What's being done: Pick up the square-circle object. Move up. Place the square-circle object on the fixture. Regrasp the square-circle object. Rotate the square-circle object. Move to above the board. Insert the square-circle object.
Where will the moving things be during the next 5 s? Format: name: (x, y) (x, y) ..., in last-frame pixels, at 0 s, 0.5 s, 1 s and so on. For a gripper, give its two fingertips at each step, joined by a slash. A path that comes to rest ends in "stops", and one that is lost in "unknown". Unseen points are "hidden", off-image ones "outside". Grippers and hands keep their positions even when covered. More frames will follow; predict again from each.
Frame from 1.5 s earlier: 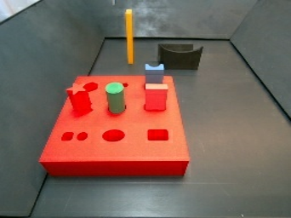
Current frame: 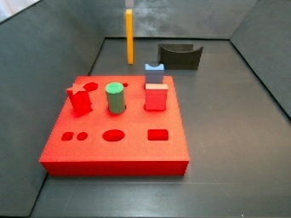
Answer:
orange two-pronged square-circle peg: (130, 36) (130, 36) (130, 36) (130, 36) (130, 36) (129, 36) (129, 35) (133, 25) (136, 8) (135, 2) (138, 1)
gripper: (131, 6)/outside (136, 5)/outside (140, 4)/outside (143, 3)/(113, 0) (143, 2)/(112, 2) (142, 17)/(112, 16) (136, 30)/(123, 30) (140, 15)/(126, 16) outside outside outside

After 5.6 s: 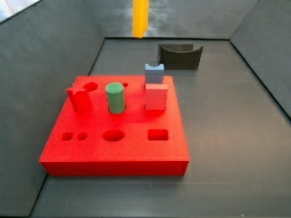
orange two-pronged square-circle peg: (140, 3) (142, 8) (144, 18) (115, 40) (85, 62) (57, 79) (42, 88) (45, 92) (48, 94) (46, 94) (51, 98)
gripper: outside outside outside (108, 4)/outside (63, 55)/(65, 40) (36, 83)/(47, 66) (13, 91)/(25, 73) (30, 96)/(38, 79) (22, 101)/(36, 83) (23, 96)/(39, 78) (32, 97)/(46, 80)

